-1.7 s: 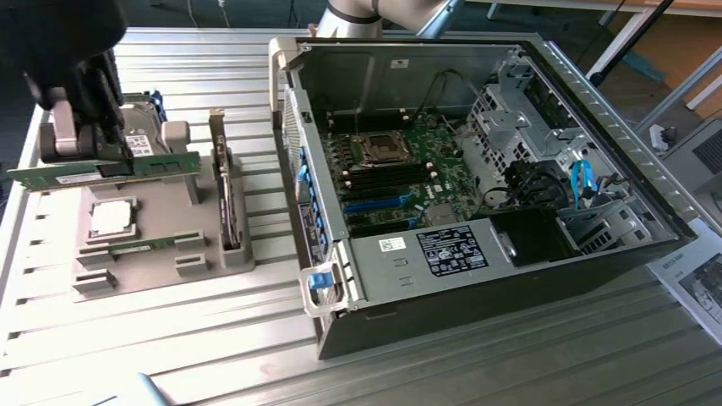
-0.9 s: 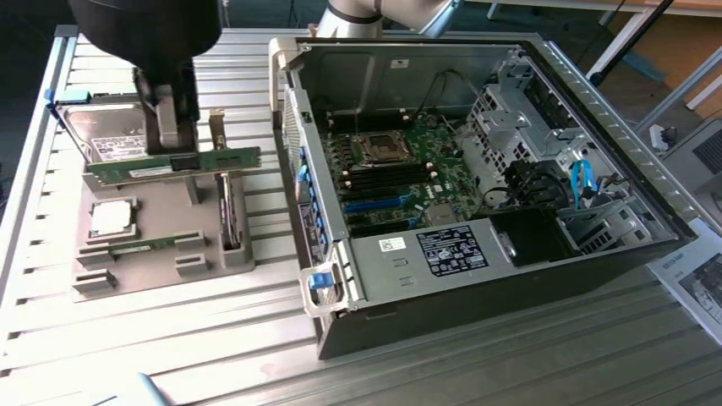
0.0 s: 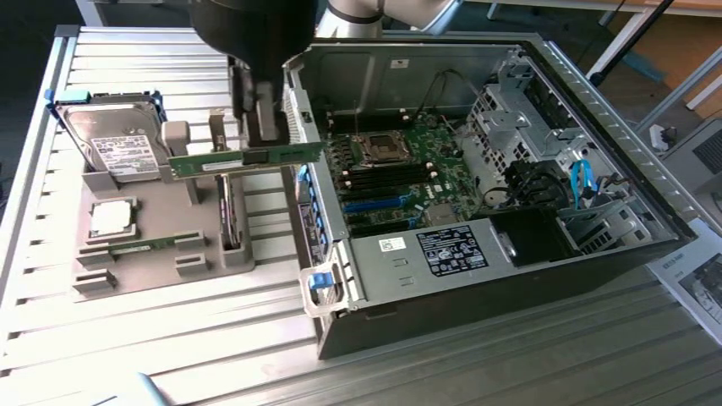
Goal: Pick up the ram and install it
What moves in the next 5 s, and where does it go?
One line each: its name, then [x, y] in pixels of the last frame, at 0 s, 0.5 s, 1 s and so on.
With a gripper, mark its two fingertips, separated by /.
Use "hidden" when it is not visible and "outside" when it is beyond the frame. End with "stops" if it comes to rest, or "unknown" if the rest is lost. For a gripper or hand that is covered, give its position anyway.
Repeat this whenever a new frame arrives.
green RAM stick: [246, 160] [282, 157] [322, 153] [351, 151] [374, 149] [402, 147] [426, 144] [448, 143] [466, 141] [485, 140] [504, 139]
black two-finger gripper: [256, 162]/[256, 156] [293, 159]/[292, 152] [333, 156]/[332, 149] [362, 153]/[361, 146] [385, 151]/[384, 144] [413, 149]/[412, 142] [438, 147]/[436, 140] [460, 145]/[458, 138] [479, 144]/[477, 137] [499, 142]/[496, 136] [518, 141]/[516, 134]

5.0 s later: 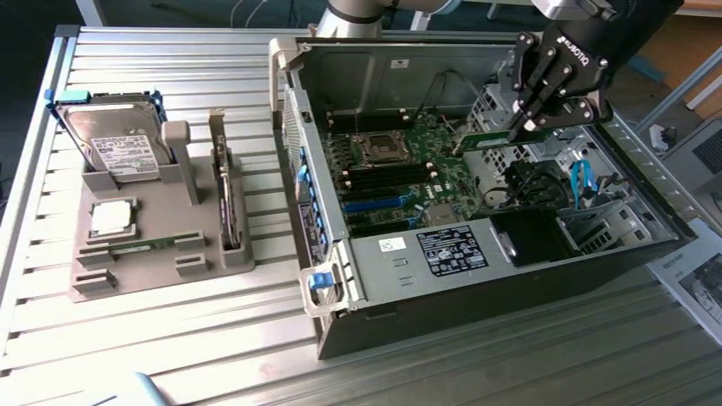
green RAM stick: [504, 139] [504, 139] [494, 137] [476, 135] [465, 139] [454, 143] [443, 147] [432, 150] [421, 152] [413, 154] [408, 155]
black two-finger gripper: [518, 141]/[516, 134] [518, 141]/[516, 134] [507, 140]/[505, 133] [489, 138]/[486, 131] [477, 142]/[475, 135] [466, 146]/[464, 139] [455, 149]/[452, 143] [443, 151]/[441, 145] [431, 154]/[430, 148] [423, 155]/[422, 150] [418, 156]/[417, 151]

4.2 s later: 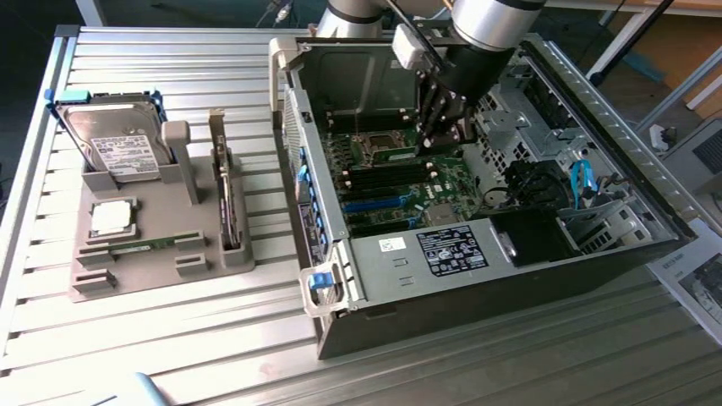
green RAM stick: [416, 153] [411, 155] [406, 156] [401, 160] [397, 165] [395, 168] stops
black two-finger gripper: [426, 155]/[425, 149] [421, 156]/[420, 150] [416, 157]/[415, 151] [410, 162]/[409, 156] [406, 166]/[405, 160] [404, 169]/[403, 164] stops

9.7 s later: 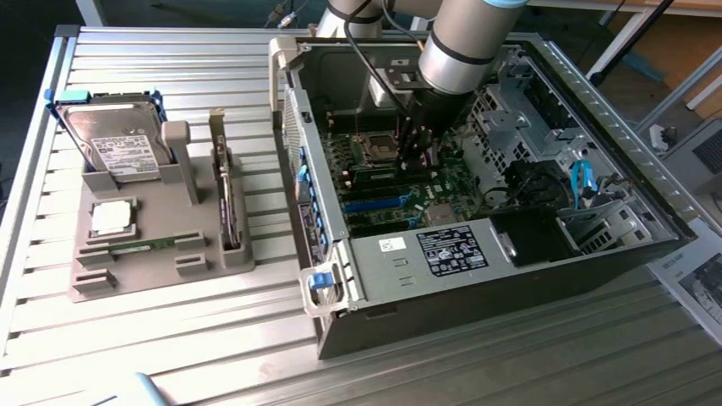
black two-finger gripper: [403, 175]/[402, 169] [403, 175]/[402, 170] [403, 176]/[402, 170] [403, 176]/[402, 170] [403, 176]/[402, 171] [403, 177]/[402, 171] [403, 177]/[402, 171] [403, 177]/[402, 170] [404, 175]/[402, 165] [407, 170]/[405, 159] [411, 162]/[409, 150]

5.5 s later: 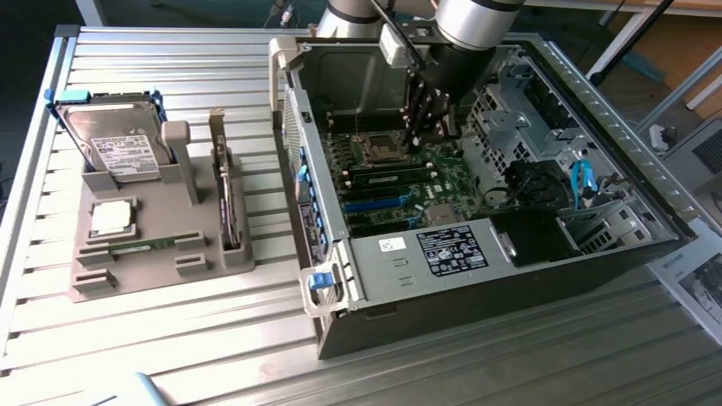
black two-finger gripper: [415, 151]/[413, 140] [414, 149]/[413, 142] [417, 148]/[416, 143] [426, 147]/[425, 143] [434, 147]/[433, 143] [441, 146]/[440, 142] [443, 145]/[442, 142] [442, 148]/[441, 145] [438, 154]/[437, 151] [437, 161]/[436, 157] [437, 166]/[435, 162]

